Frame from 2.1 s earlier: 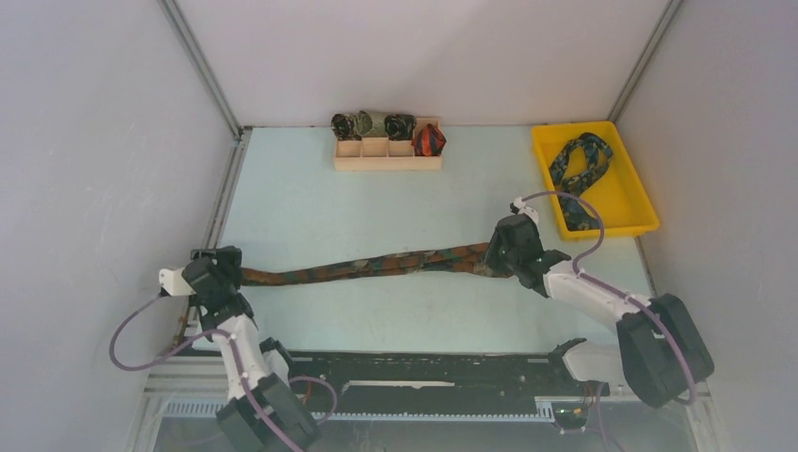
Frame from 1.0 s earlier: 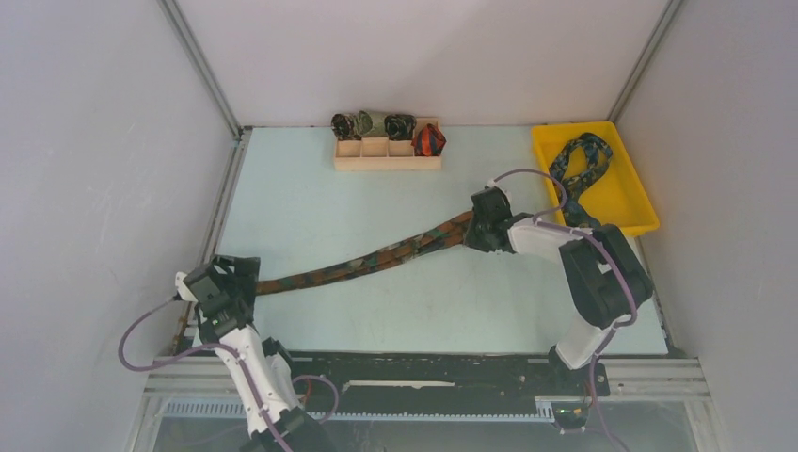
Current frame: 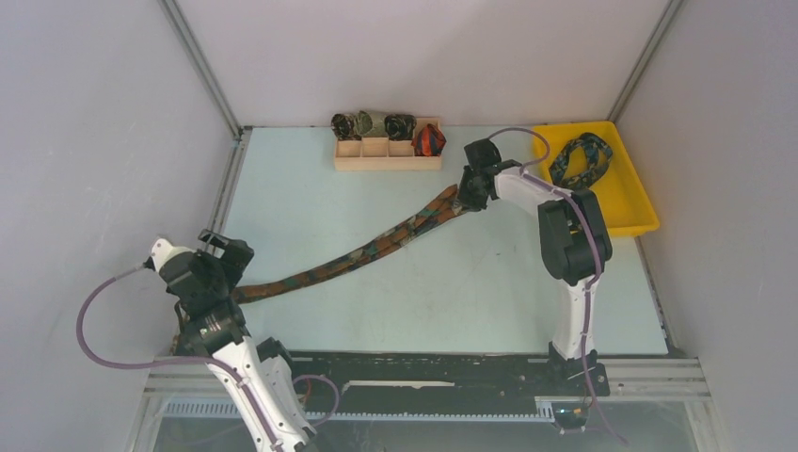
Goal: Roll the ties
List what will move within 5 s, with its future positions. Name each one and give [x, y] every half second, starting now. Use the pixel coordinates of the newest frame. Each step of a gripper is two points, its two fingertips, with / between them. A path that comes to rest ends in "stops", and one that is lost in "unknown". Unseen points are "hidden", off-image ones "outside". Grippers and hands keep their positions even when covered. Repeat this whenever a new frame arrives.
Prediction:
brown and green patterned tie: [373, 251] [373, 251] [397, 230] [407, 221] stops
robot's right gripper: [457, 206]/[463, 208] [457, 204]/[461, 205] [469, 185]/[472, 187] [484, 166]/[489, 168] [467, 159]/[477, 164] [463, 162]/[472, 167] [465, 163]/[465, 163] [468, 168]/[468, 168] [471, 167]/[471, 167] [475, 170]/[482, 175] [412, 189]/[420, 192]

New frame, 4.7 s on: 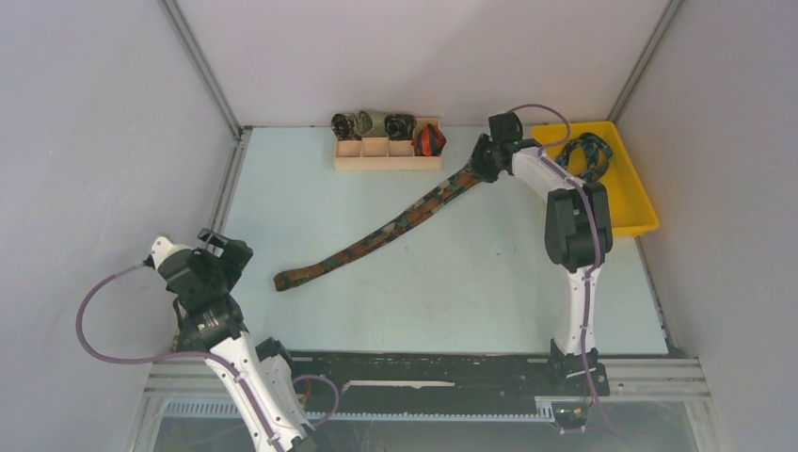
robot's left gripper: [220, 274]/[240, 243] [220, 274]/[240, 243] [219, 275]/[240, 243] [219, 275]/[240, 243] [248, 276]/[275, 250] [276, 299]/[296, 274] [296, 300]/[305, 288] [303, 302]/[313, 288] [299, 309]/[306, 298] [303, 305]/[310, 295] [306, 310]/[314, 299]
robot's right gripper: [463, 172]/[472, 177] [360, 231]/[366, 232] [329, 247]/[332, 248] [321, 256]/[323, 257] [354, 260]/[355, 260] [367, 261]/[367, 261] [373, 252]/[374, 252] stops

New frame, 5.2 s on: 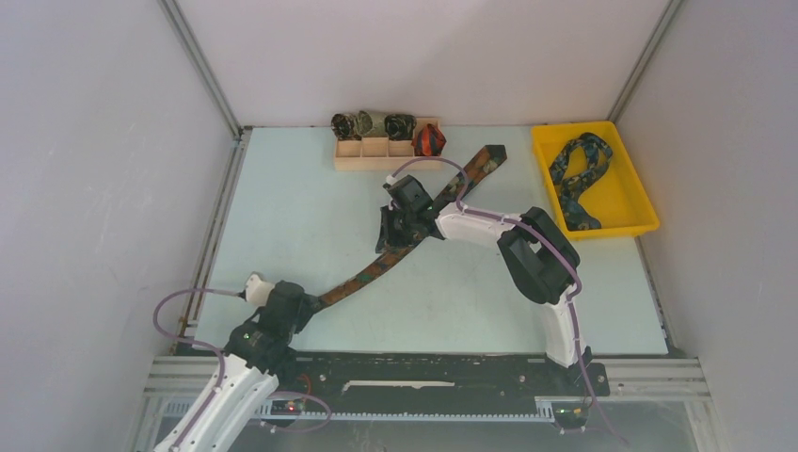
robot's left gripper: [304, 310]/[313, 298] [304, 308]/[311, 298] [307, 306]/[308, 304] [307, 303]/[307, 303] [307, 298]/[307, 298] [309, 296]/[309, 296] [310, 293]/[310, 293] [318, 289]/[318, 289] [325, 284]/[325, 284] [332, 279]/[332, 279] [336, 276]/[336, 276]
robot's right gripper: [377, 251]/[378, 251] [377, 252]/[378, 252] [377, 253]/[378, 253] [366, 264]/[367, 264] [329, 284]/[329, 284] [327, 295]/[327, 295] [322, 299]/[322, 299] [323, 298]/[323, 298] [333, 296]/[333, 296] [333, 294]/[333, 294] [348, 267]/[348, 267]

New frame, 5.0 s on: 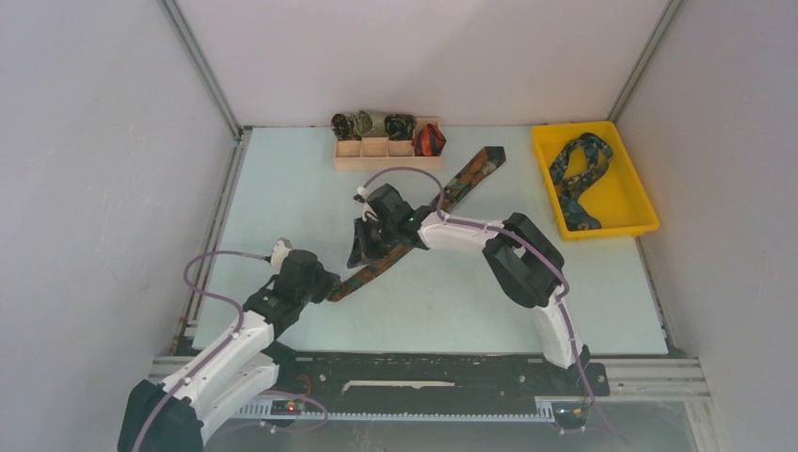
robot's left gripper: [337, 276]/[337, 276] [342, 279]/[343, 278] [341, 281]/[341, 280] [339, 279]/[339, 279] [339, 276]/[339, 276] [327, 283]/[327, 283] [331, 291]/[331, 291] [333, 292]/[333, 292] [330, 292]/[333, 290] [315, 295]/[321, 289] [315, 287]/[317, 284]
robot's right gripper: [349, 266]/[349, 266] [359, 266]/[359, 266] [354, 272]/[355, 272] [349, 285]/[351, 285] [349, 285]/[350, 285] [348, 281]/[350, 281] [349, 281]/[351, 281] [340, 281]/[341, 281] [345, 284]/[345, 284] [346, 282]/[346, 282] [350, 307]/[351, 307]

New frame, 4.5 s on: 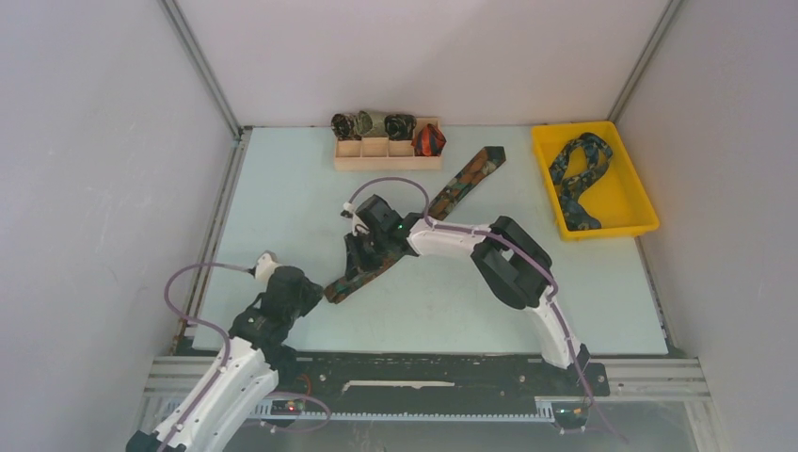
robot's left gripper: [313, 293]/[319, 287] [316, 286]/[318, 284] [314, 285]/[317, 282] [317, 286]/[320, 284] [319, 286]/[321, 284] [319, 286]/[321, 284] [319, 286]/[321, 285] [308, 285]/[325, 272] [297, 285]/[321, 263] [309, 300]/[325, 283] [319, 300]/[328, 288]
robot's right gripper: [346, 282]/[347, 281] [350, 310]/[350, 309] [345, 313]/[345, 313] [335, 302]/[335, 302] [342, 305]/[342, 305] [330, 268]/[330, 268] [338, 280]/[338, 280] [342, 282]/[342, 282] stops

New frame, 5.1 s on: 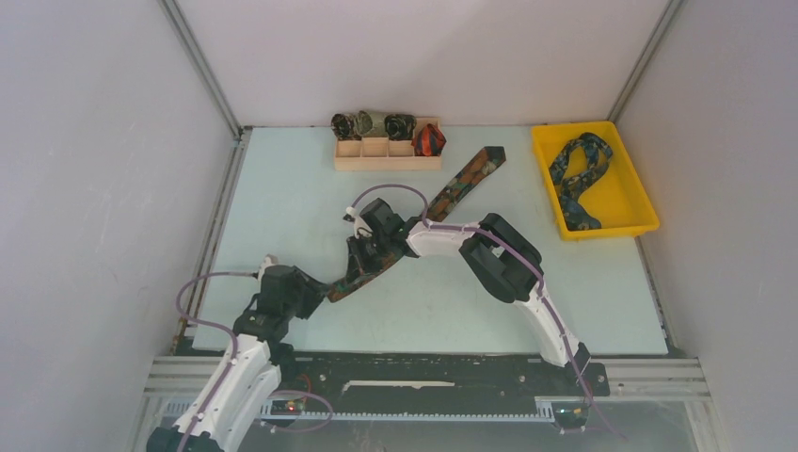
robot's left gripper: [321, 299]/[329, 287] [329, 295]/[335, 288] [332, 292]/[332, 292] [326, 291]/[326, 291] [324, 294]/[324, 294] [323, 290]/[323, 290] [323, 291]/[323, 291] [325, 290]/[325, 290] [331, 284]/[331, 284] [337, 282]/[341, 279] [343, 278]/[351, 271]
robot's right gripper: [347, 284]/[347, 284] [347, 284]/[347, 284] [347, 284]/[347, 284] [342, 280]/[342, 280] [336, 296]/[336, 296] [334, 291]/[334, 291] [336, 294]/[336, 294] [333, 298]/[333, 298] [340, 291]/[340, 291] [360, 273]/[360, 273] [363, 274]/[363, 274]

